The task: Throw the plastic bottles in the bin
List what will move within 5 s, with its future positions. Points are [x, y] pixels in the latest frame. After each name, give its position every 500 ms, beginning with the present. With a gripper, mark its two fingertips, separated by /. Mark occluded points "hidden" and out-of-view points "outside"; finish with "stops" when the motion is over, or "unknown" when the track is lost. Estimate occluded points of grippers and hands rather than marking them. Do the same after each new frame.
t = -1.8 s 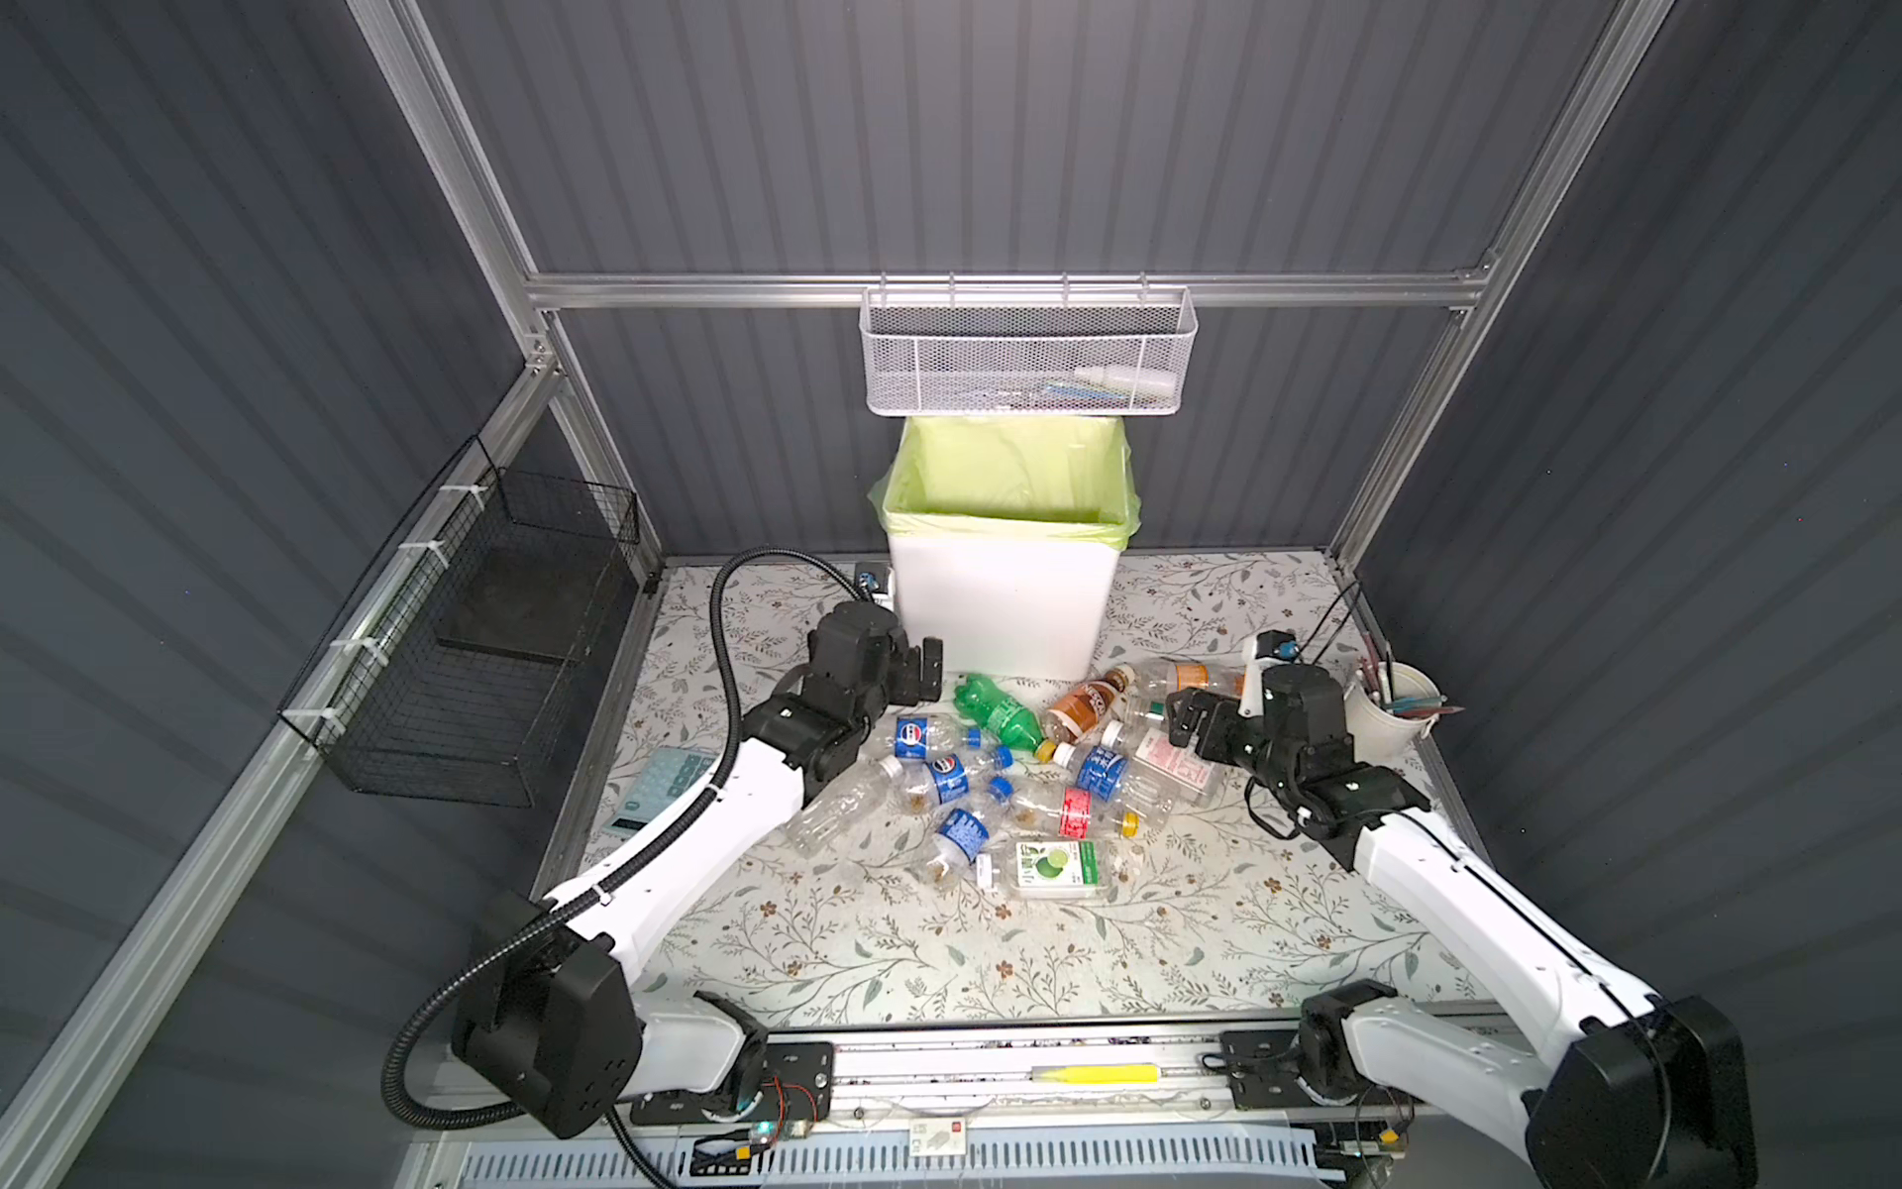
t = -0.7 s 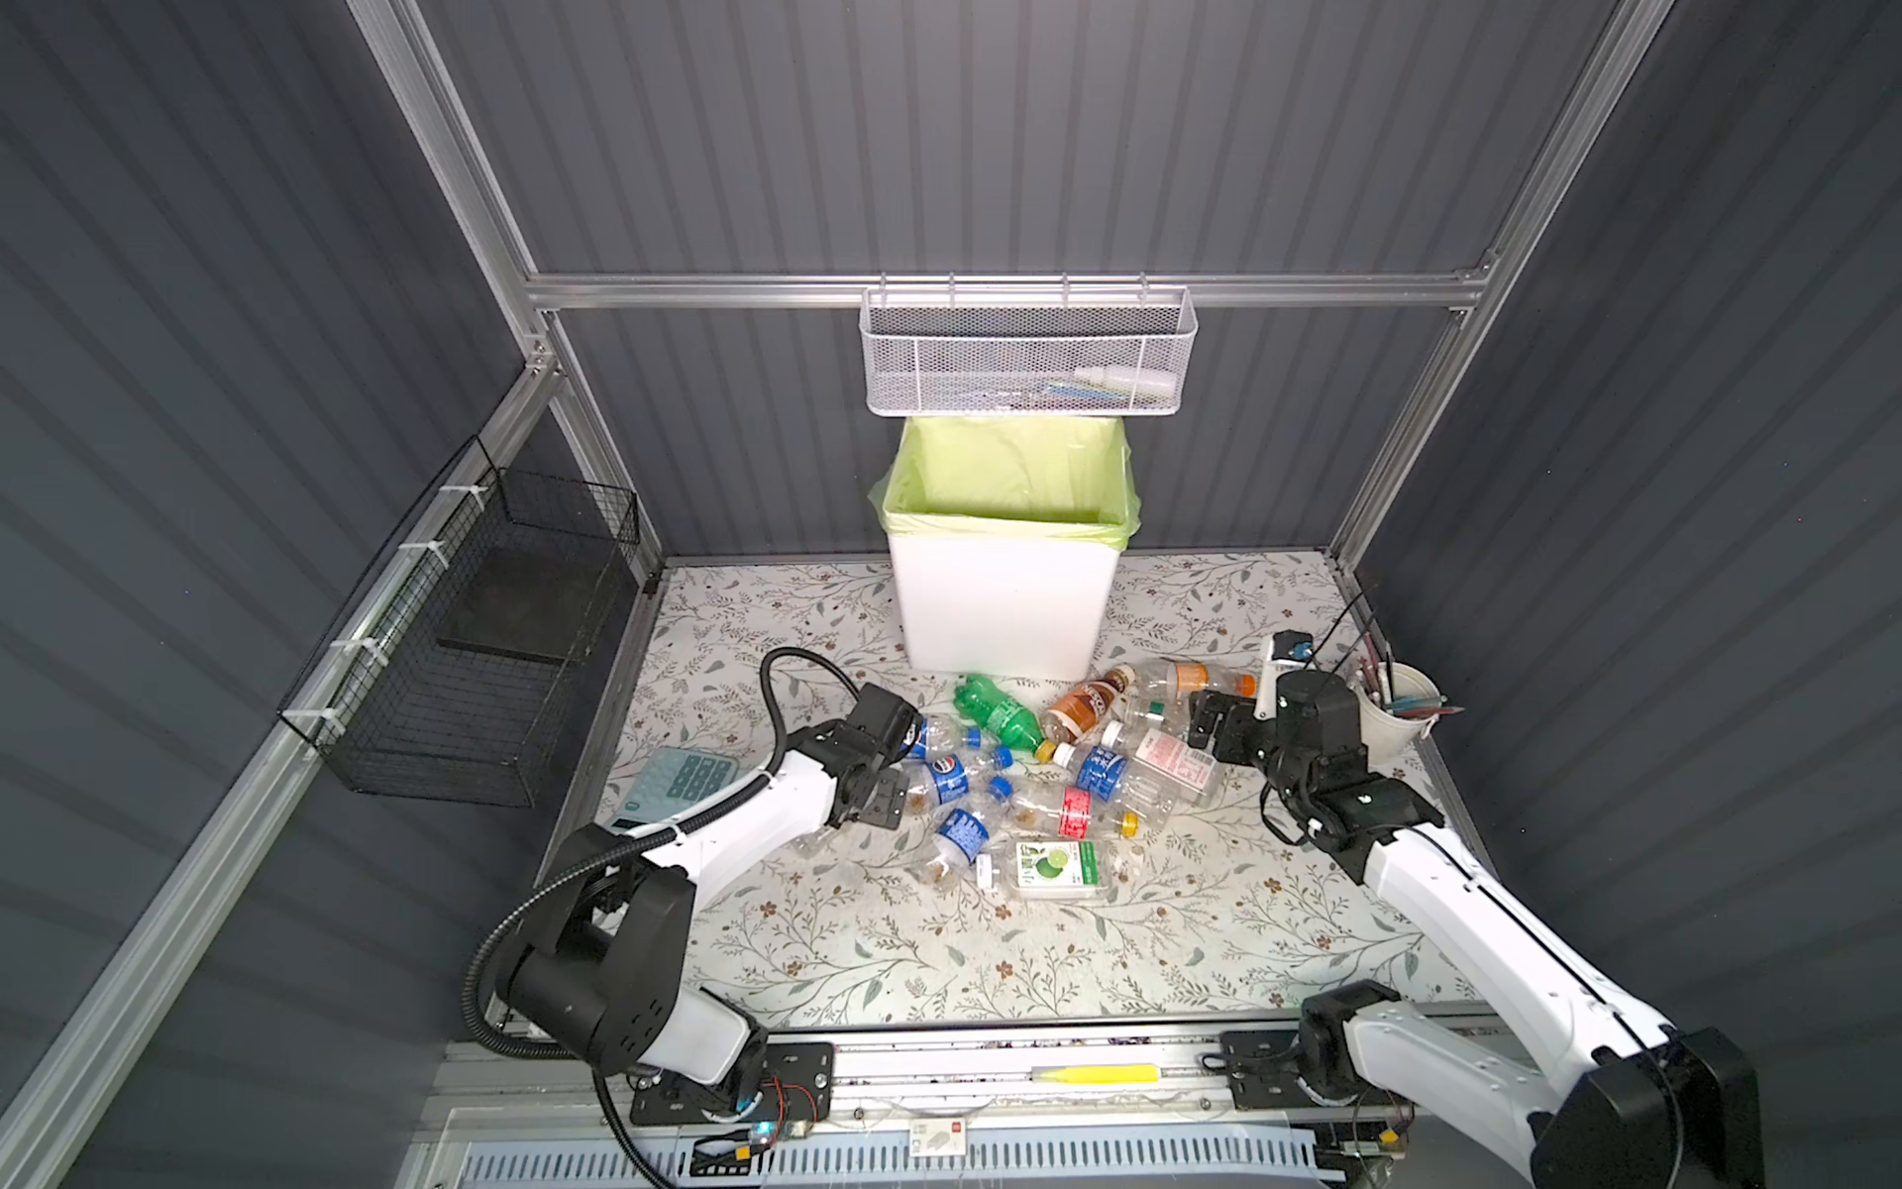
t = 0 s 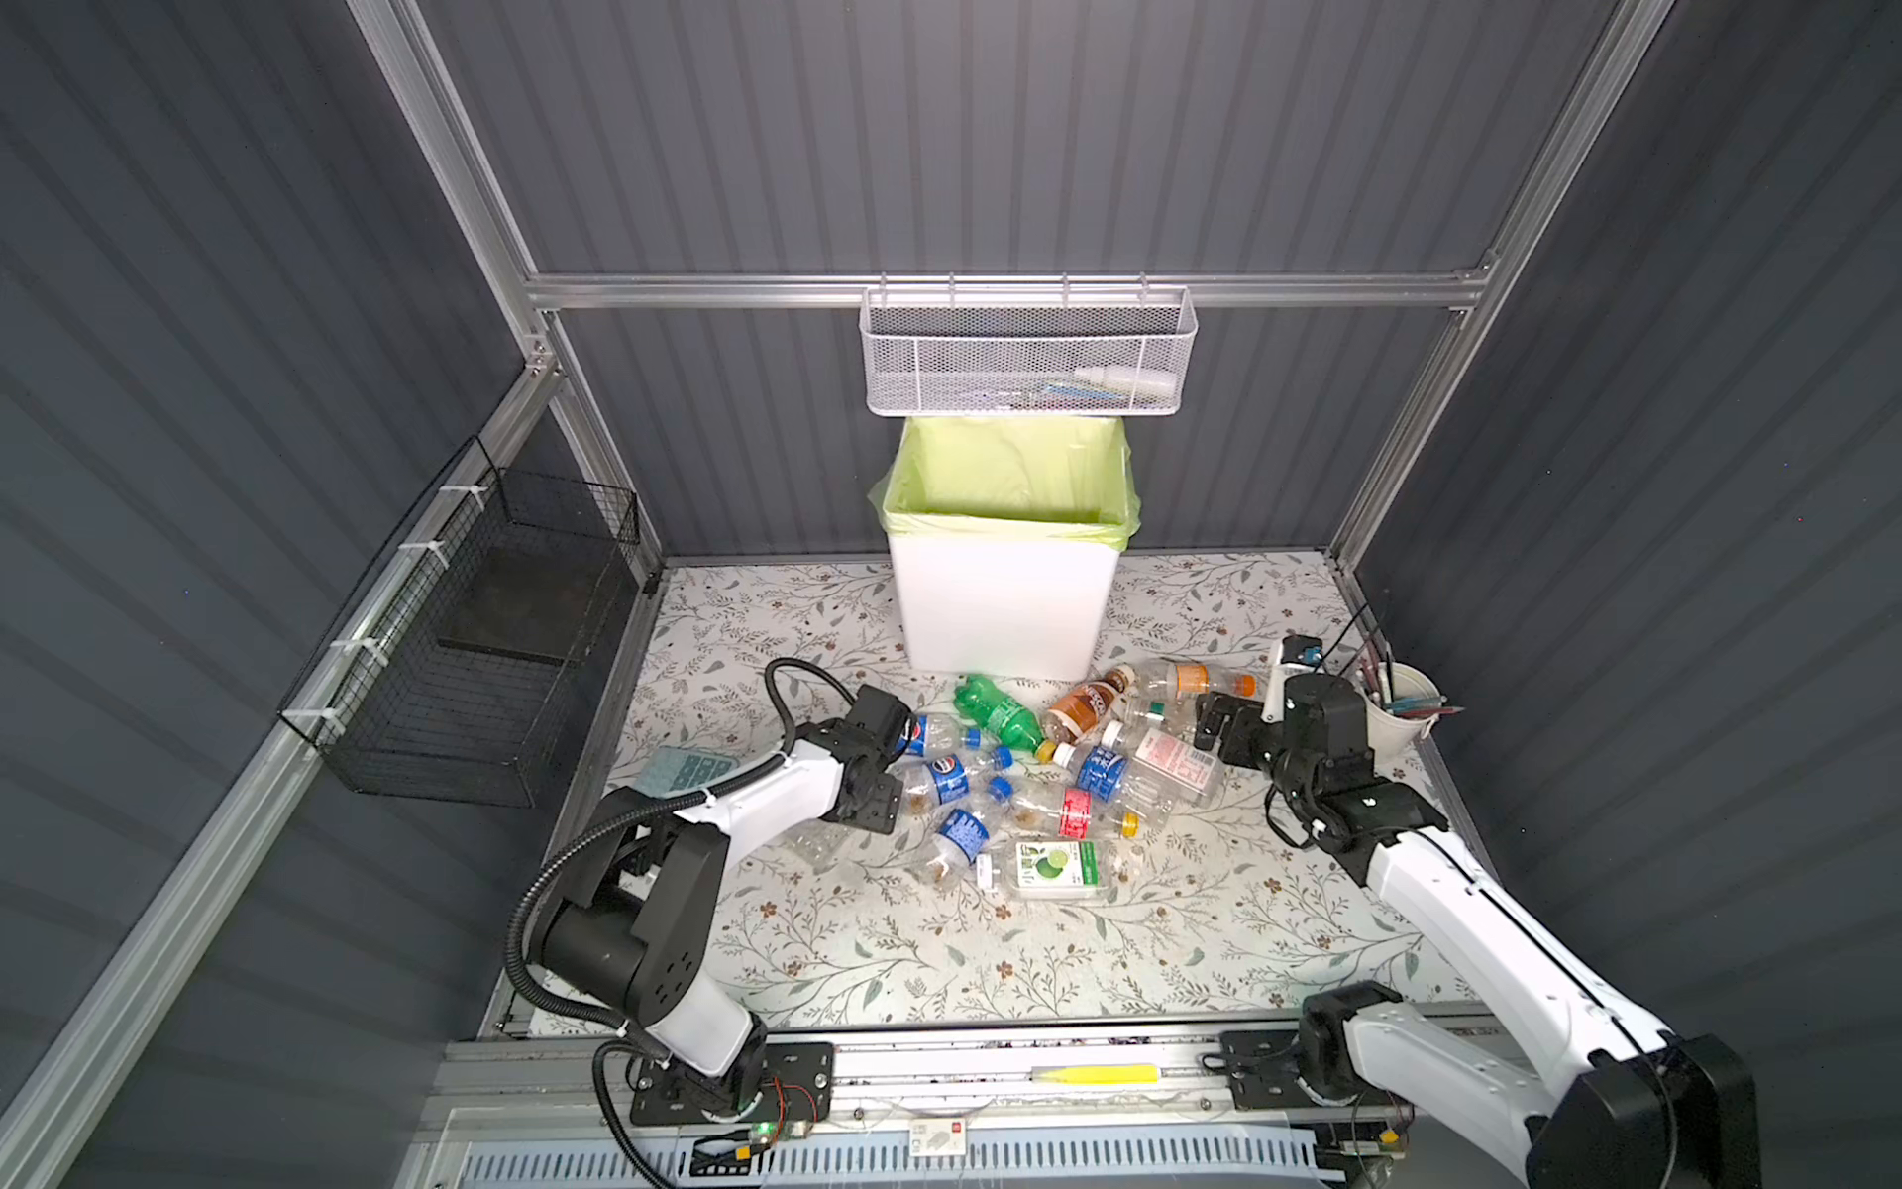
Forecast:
clear bottle with white cap: [841, 811] [837, 803] hidden [814, 369] hidden hidden hidden hidden hidden hidden hidden
robot's left gripper: [817, 798]/[875, 811] [826, 802]/[870, 811] [830, 798]/[870, 805] [818, 534]/[866, 538] [949, 374]/[1011, 377] [922, 399]/[1001, 405] [907, 497]/[983, 505] [842, 616]/[918, 616] [818, 653]/[895, 649] [816, 665]/[893, 661] [812, 671]/[888, 667]
robot's right gripper: [1200, 700]/[1274, 713] [1201, 701]/[1274, 715] [1203, 701]/[1276, 715] [1207, 684]/[1279, 698] [1213, 670]/[1287, 685] [1212, 671]/[1284, 688] [1167, 701]/[1237, 706] [1045, 810]/[1092, 755] [1024, 898]/[1049, 828] [1029, 903]/[1048, 841] [1030, 899]/[1043, 851]

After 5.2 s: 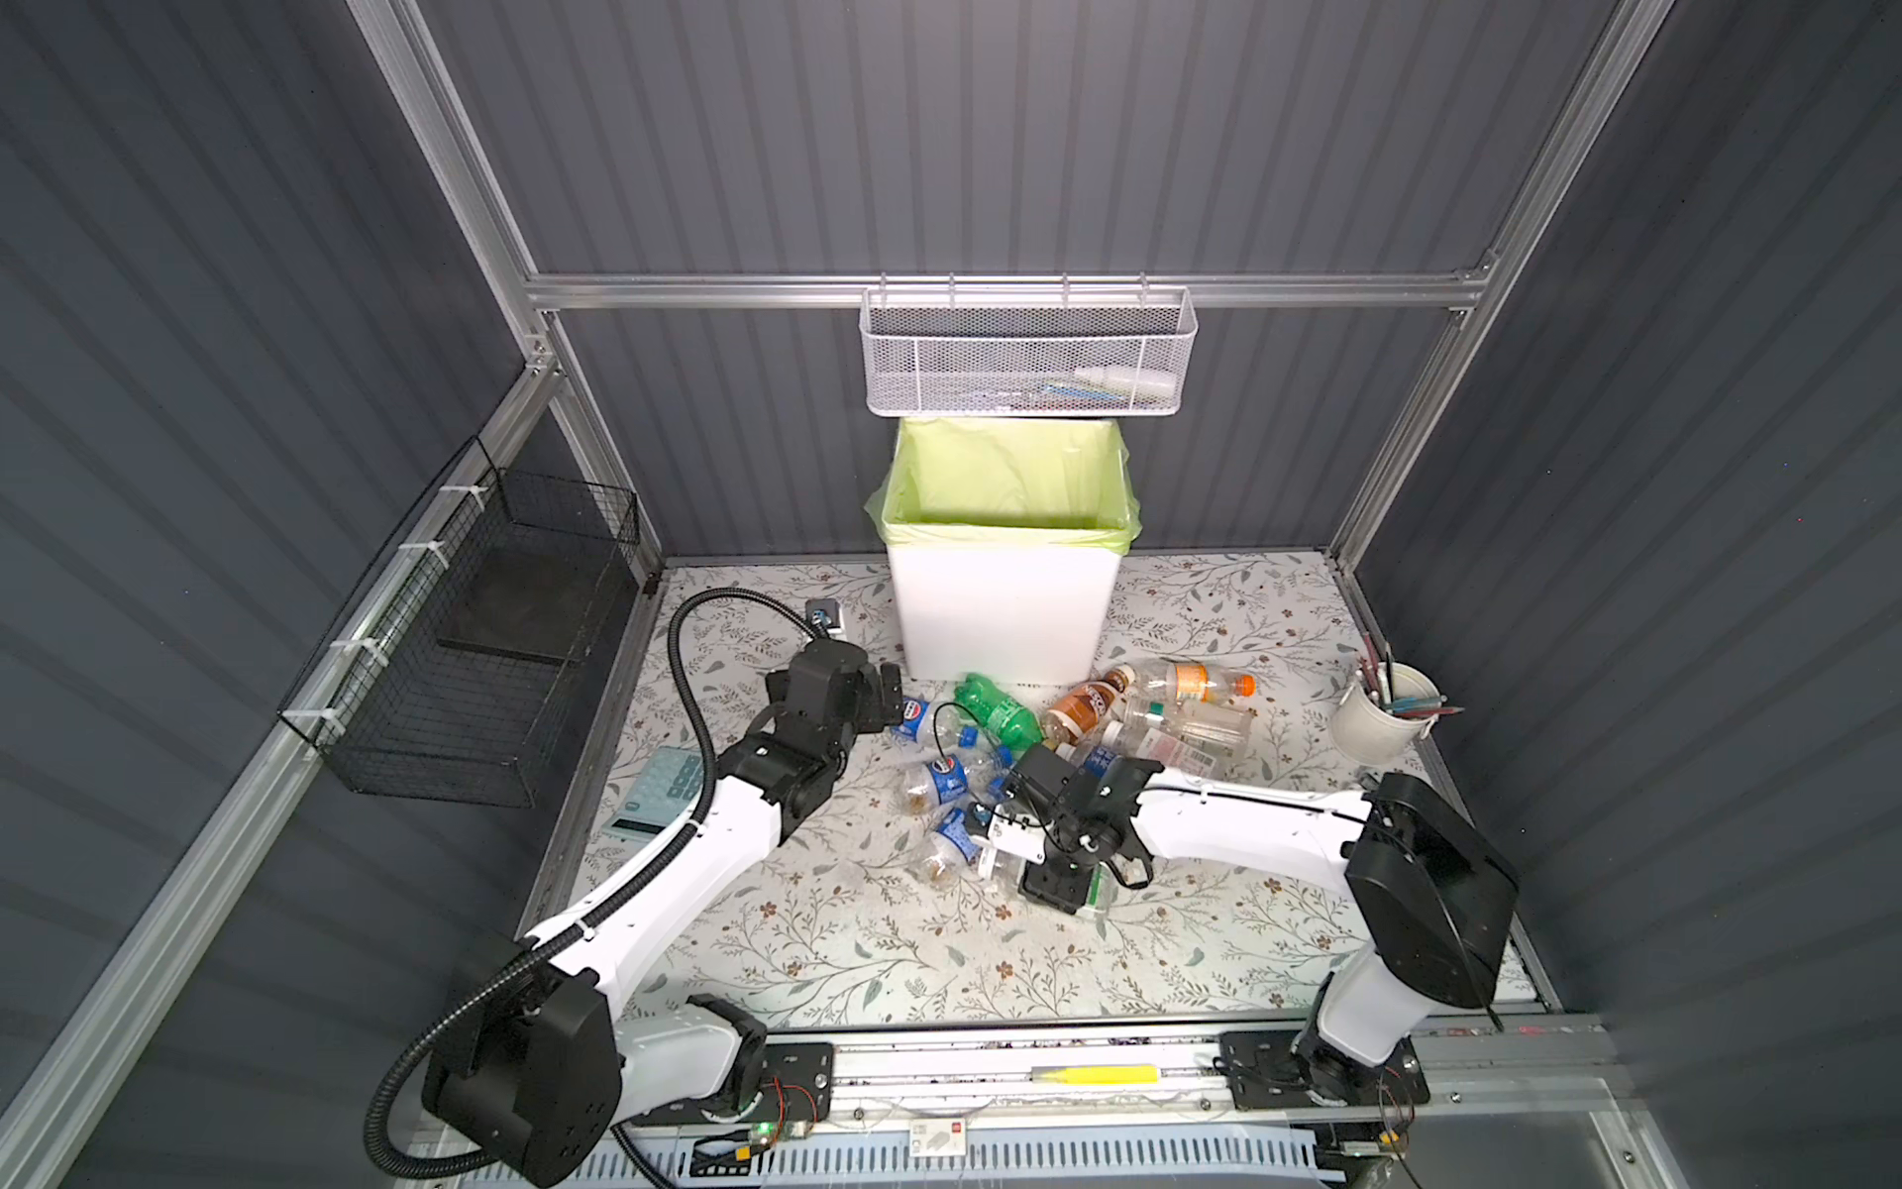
square bottle with lime label: [1049, 874] [1049, 660] [1151, 430] [1002, 517] hidden hidden hidden hidden hidden hidden hidden
blue-label bottle with blue cap: [954, 838] [954, 838] [954, 838] [954, 838] [954, 838] [954, 838] [959, 841] [981, 718] [1001, 567] [1020, 546] hidden
robot's left gripper: [810, 673]/[887, 669] [810, 684]/[886, 681] [859, 705]/[932, 716] [885, 734]/[955, 761] [924, 773]/[984, 814] [942, 822]/[990, 857] [953, 826]/[985, 849] [964, 753]/[994, 773] [938, 387]/[1000, 410] [990, 453]/[1065, 485] [928, 400]/[1022, 431]
robot's right gripper: [1033, 898]/[1045, 851] [1024, 692]/[1054, 641] [1144, 346]/[1211, 310] [1050, 426]/[1127, 395] [1144, 454]/[1233, 432] [1200, 603]/[1278, 605] [1209, 634]/[1283, 645] [1219, 630]/[1293, 643] [1228, 625]/[1302, 638] [1233, 626]/[1307, 640] [1237, 633]/[1310, 652]

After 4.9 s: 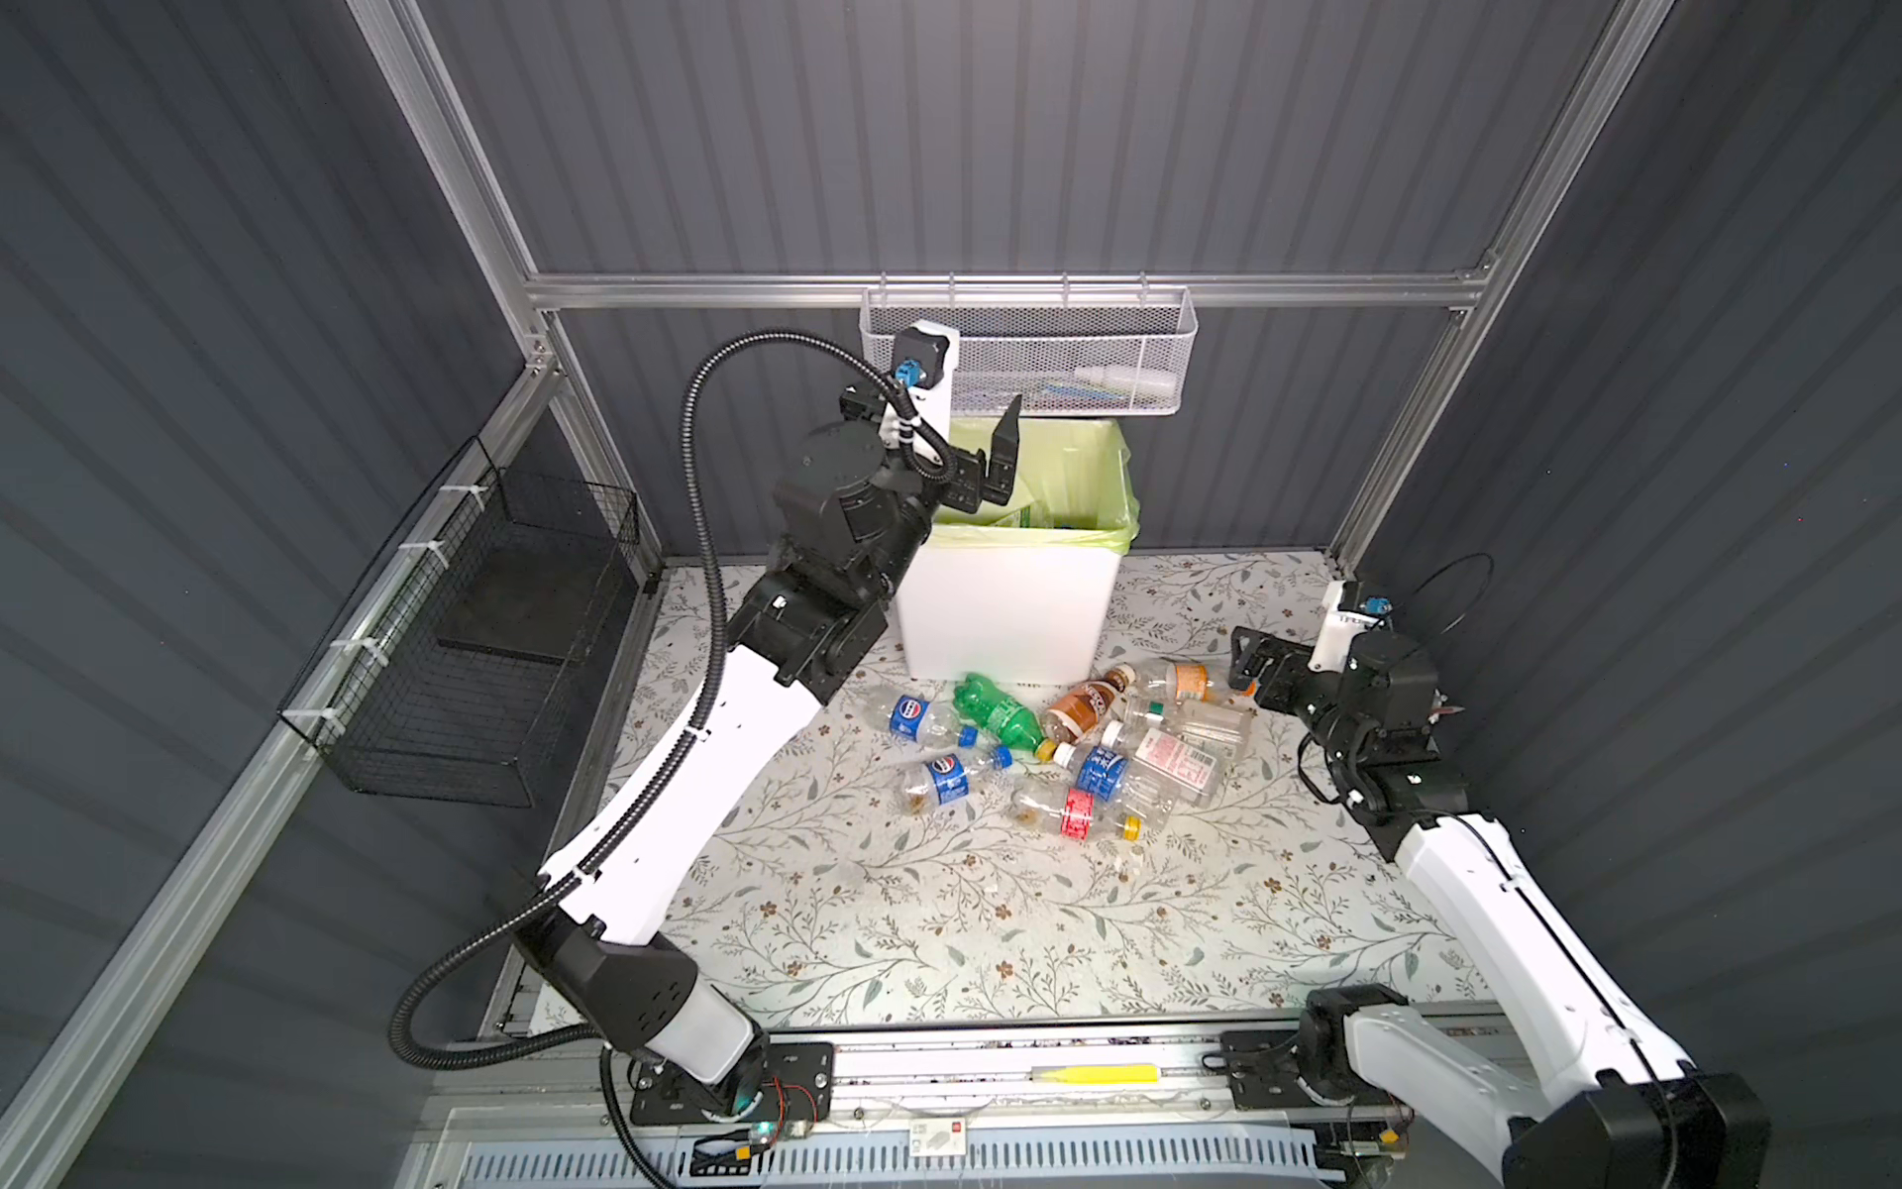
red-label bottle with yellow cap: [1070, 811] [1070, 811] [1070, 811] [1070, 814] [1072, 822] [1073, 628] [1124, 384] hidden hidden hidden hidden
blue-label bottle with blue cap: [951, 776] [951, 776] [951, 776] [951, 776] [951, 776] [951, 776] [951, 776] [951, 776] [951, 776] [951, 776] [942, 694]
robot's left gripper: [917, 372]/[1017, 403] [922, 548]/[1001, 577] [841, 666]/[918, 675] [808, 703]/[883, 704] [806, 709]/[881, 710] [811, 711]/[885, 714] [840, 714]/[911, 725] [868, 711]/[936, 734] [918, 716]/[973, 758] [938, 756]/[979, 796] [945, 776]/[972, 803]
robot's right gripper: [1236, 633]/[1309, 650] [1215, 660]/[1282, 681] [1070, 761]/[1129, 731] [1026, 832]/[1061, 782] [1041, 843]/[1063, 802] [1032, 661]/[1063, 623] [1137, 345]/[1198, 318] [1065, 449]/[1144, 422] [1163, 544]/[1244, 537] [1214, 637]/[1289, 649] [1214, 653]/[1286, 670]

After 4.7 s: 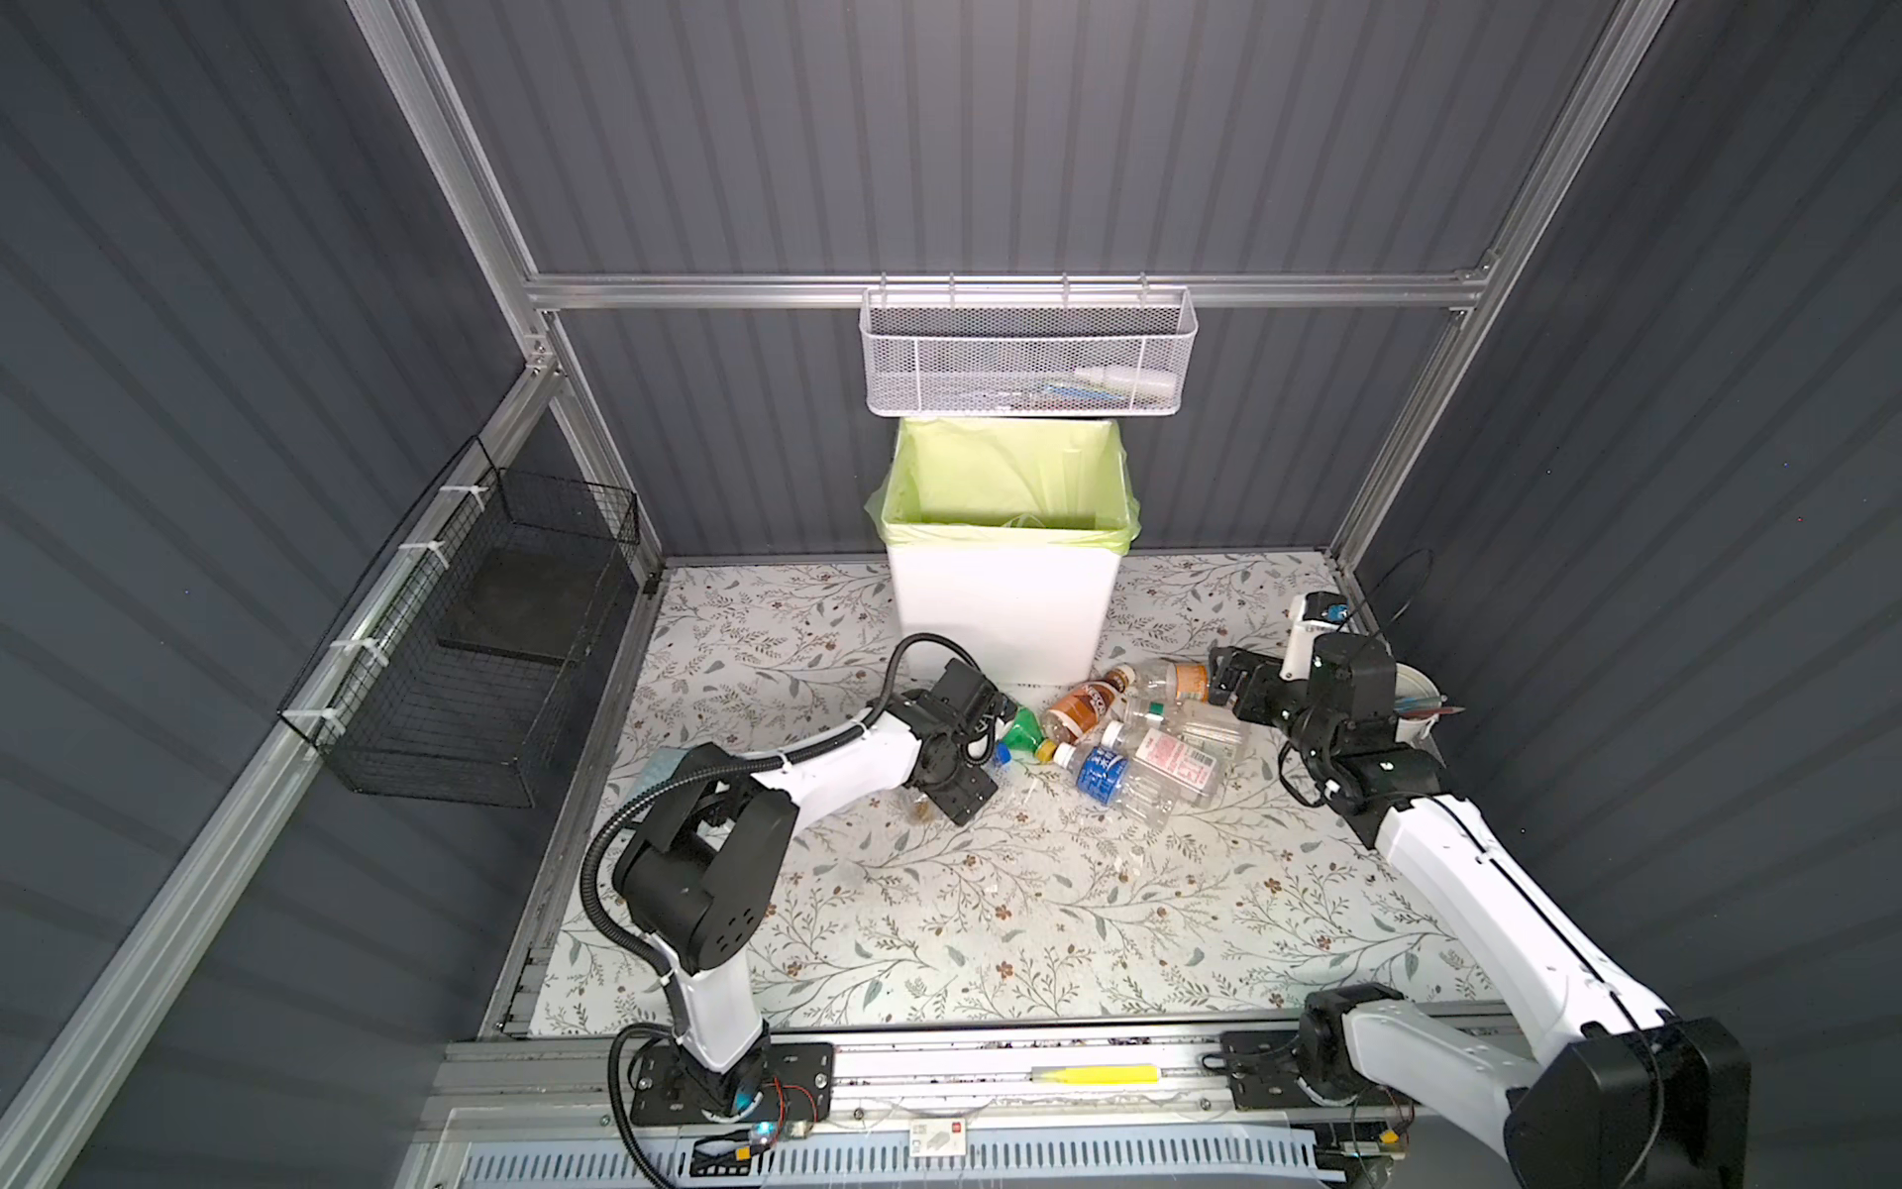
blue-label bottle with blue cap: [951, 776] [936, 639] [921, 503] hidden hidden hidden hidden hidden hidden hidden hidden
green soda bottle: [1002, 713] [998, 717] [993, 722] [993, 722] [993, 722] [996, 719] [996, 719] [994, 723] [992, 716] [990, 693] [1054, 499]
robot's left gripper: [940, 767]/[977, 804] [954, 776]/[975, 798] [934, 545]/[971, 573] [974, 387]/[1045, 420] [905, 393]/[996, 422] [842, 615]/[920, 619] [770, 719]/[839, 693] [770, 749]/[837, 722] [772, 748]/[840, 721] [778, 747]/[845, 721] [804, 743]/[866, 717]
robot's right gripper: [1213, 653]/[1285, 668] [1216, 652]/[1287, 669] [1224, 645]/[1295, 663] [1223, 641]/[1292, 659] [1223, 641]/[1292, 658] [1098, 670]/[1164, 664] [978, 706]/[1035, 677] [972, 727]/[1016, 699] [978, 745]/[1010, 722] [975, 710]/[1009, 685] [1047, 509]/[1103, 470]

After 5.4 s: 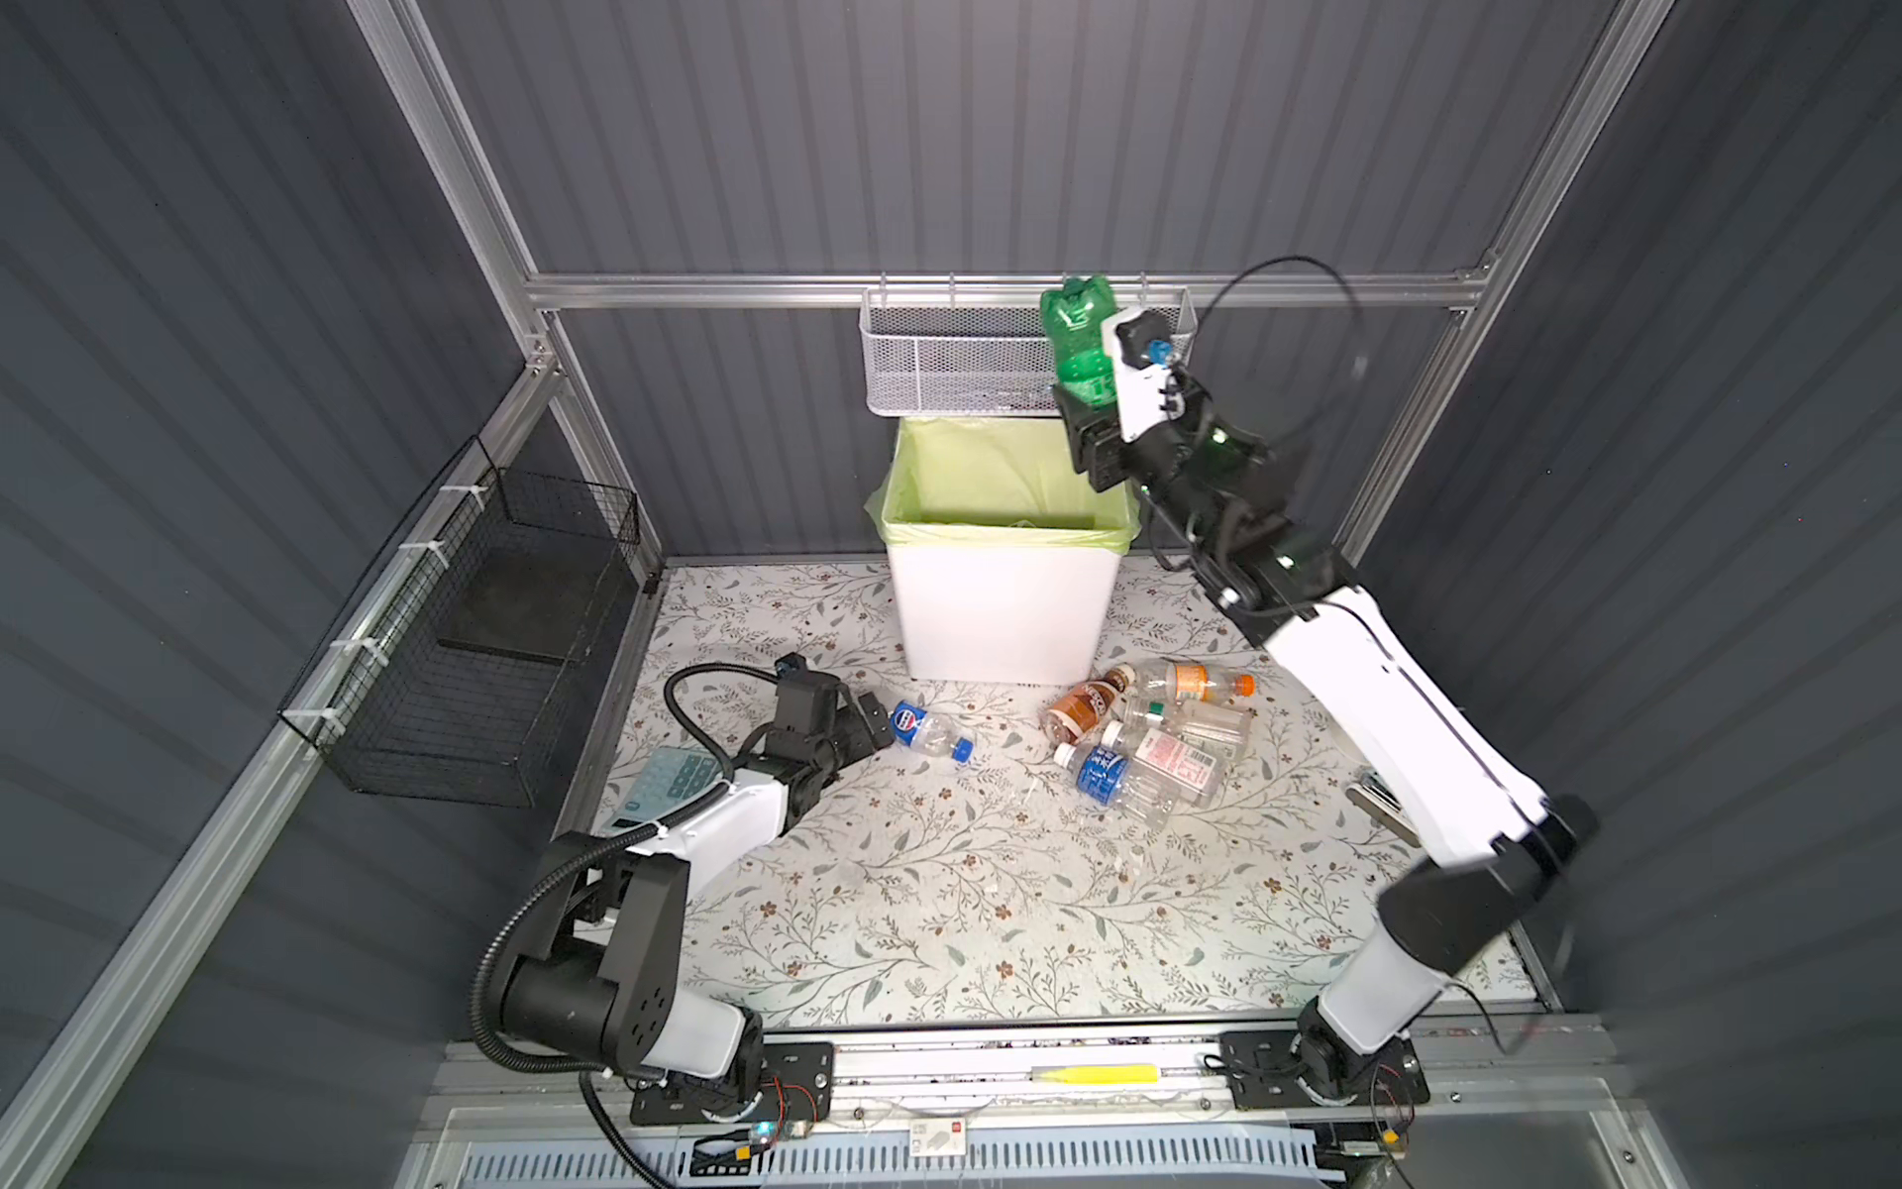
green soda bottle: [1085, 357] [936, 499] [984, 514] [984, 514] [984, 514] [984, 514] [984, 514] [973, 519] stops
clear Pepsi bottle: [918, 728] [918, 728] [918, 728] [916, 728] [890, 741] [793, 468] [936, 475] hidden hidden hidden hidden
robot's left gripper: [823, 740]/[882, 711] [829, 735]/[887, 705] [871, 736]/[926, 702] [880, 744]/[927, 708] [885, 735]/[904, 718] [789, 494]/[823, 477] [931, 365]/[991, 356] [872, 353]/[955, 355] [861, 527]/[936, 523] [814, 629]/[890, 617] [810, 667]/[883, 651]
robot's right gripper: [1052, 390]/[1111, 358] [1061, 416]/[1154, 371] [1140, 561]/[1223, 540] [1198, 641]/[1279, 640] [1205, 661]/[1285, 665] [1208, 656]/[1289, 661] [1212, 645]/[1294, 649] [1200, 653]/[1280, 654] [1095, 732]/[1161, 700] [1081, 810]/[1128, 764] [1071, 823]/[1105, 783]

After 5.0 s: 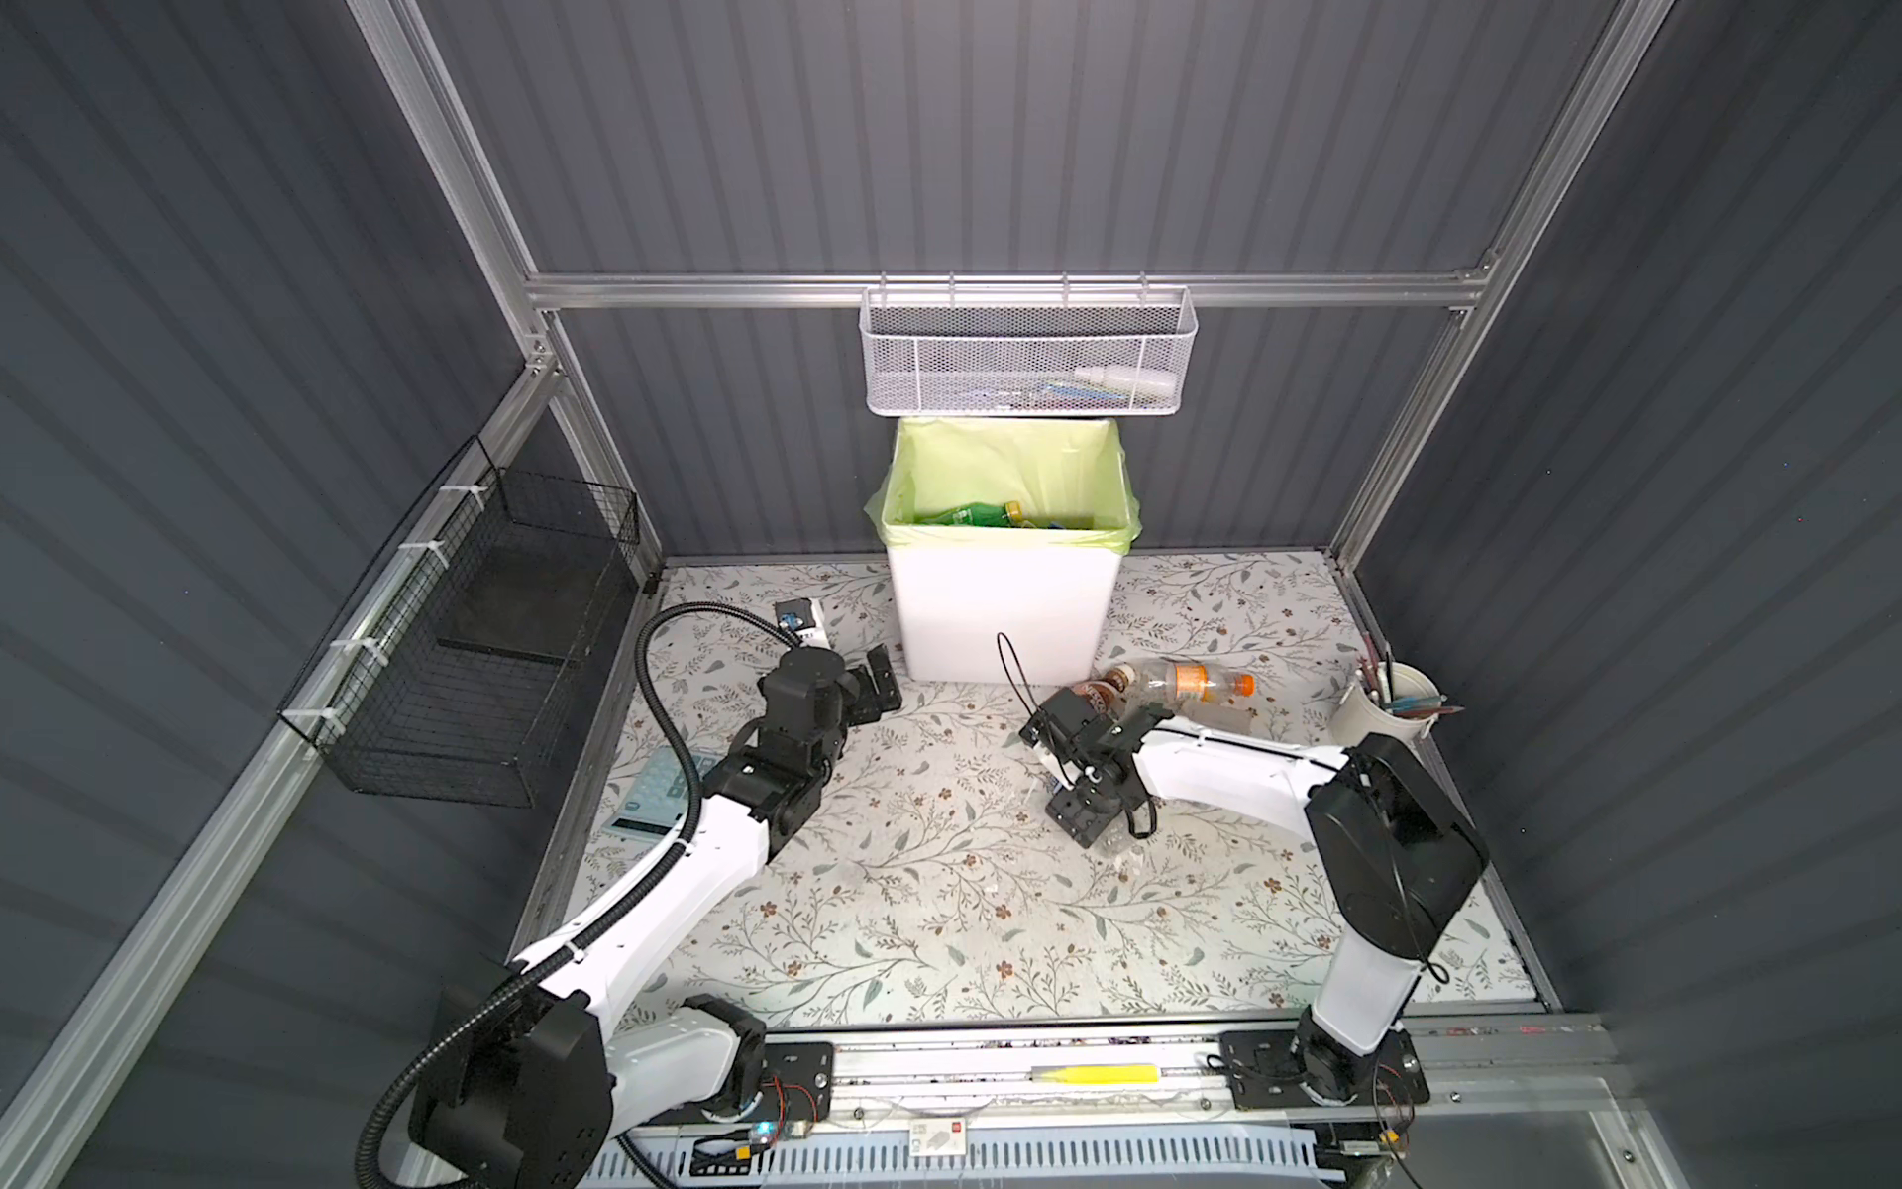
blue-label bottle with white cap: [1097, 809] [1067, 764] [1180, 482] [1011, 482] [973, 498] [981, 517] stops
robot's left gripper: [810, 666]/[883, 651] [802, 688]/[875, 673] [817, 712]/[887, 697] [838, 716]/[905, 701] [857, 716]/[926, 710] [886, 718]/[956, 727] stops
robot's right gripper: [1072, 824]/[1107, 783] [1058, 785]/[1087, 755] [1128, 500]/[1192, 460] [1009, 422]/[1074, 393] [1149, 426]/[1245, 398] [1130, 696]/[1203, 677] [1124, 773]/[1192, 763] [1109, 765]/[1175, 759] [1083, 781]/[1146, 773] [1111, 757]/[1177, 737] [1115, 765]/[1179, 743]

